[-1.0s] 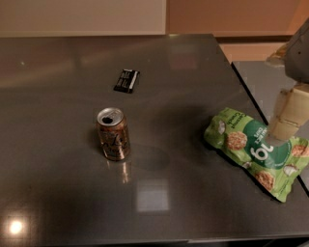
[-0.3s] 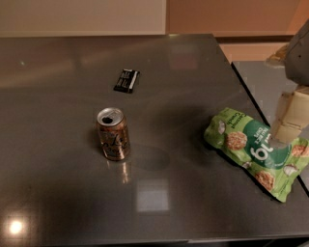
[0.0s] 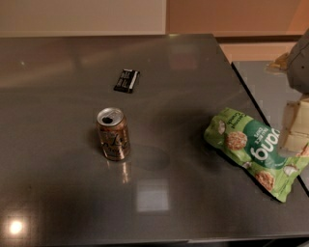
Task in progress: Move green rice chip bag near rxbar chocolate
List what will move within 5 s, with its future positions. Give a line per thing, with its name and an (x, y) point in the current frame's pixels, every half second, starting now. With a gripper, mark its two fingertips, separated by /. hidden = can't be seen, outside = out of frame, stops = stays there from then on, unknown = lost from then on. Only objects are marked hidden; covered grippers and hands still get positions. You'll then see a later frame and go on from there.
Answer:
green rice chip bag: (260, 151) (260, 151) (260, 151) (260, 151) (260, 151) (260, 151) (257, 145) stops
robot gripper: (266, 69)/(285, 153) (263, 82)/(295, 168) (260, 96)/(299, 177) (259, 96)/(290, 171) (254, 99)/(278, 167) (251, 107)/(270, 167) (251, 119)/(264, 163) (251, 121)/(262, 162) (253, 123)/(262, 161) stops

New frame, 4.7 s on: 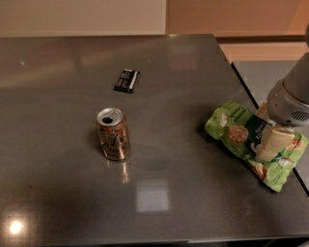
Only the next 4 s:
green rice chip bag: (258, 143) (258, 143) (258, 143) (254, 138) (230, 118) (217, 104) (208, 113) (202, 134) (195, 155)
robot gripper: (253, 125)/(262, 161) (253, 125)/(262, 161) (253, 125)/(262, 161) (248, 119)/(258, 154) (227, 95)/(238, 131) (215, 79)/(227, 119) (212, 75)/(223, 108) (212, 77)/(222, 97) (213, 80)/(221, 86)

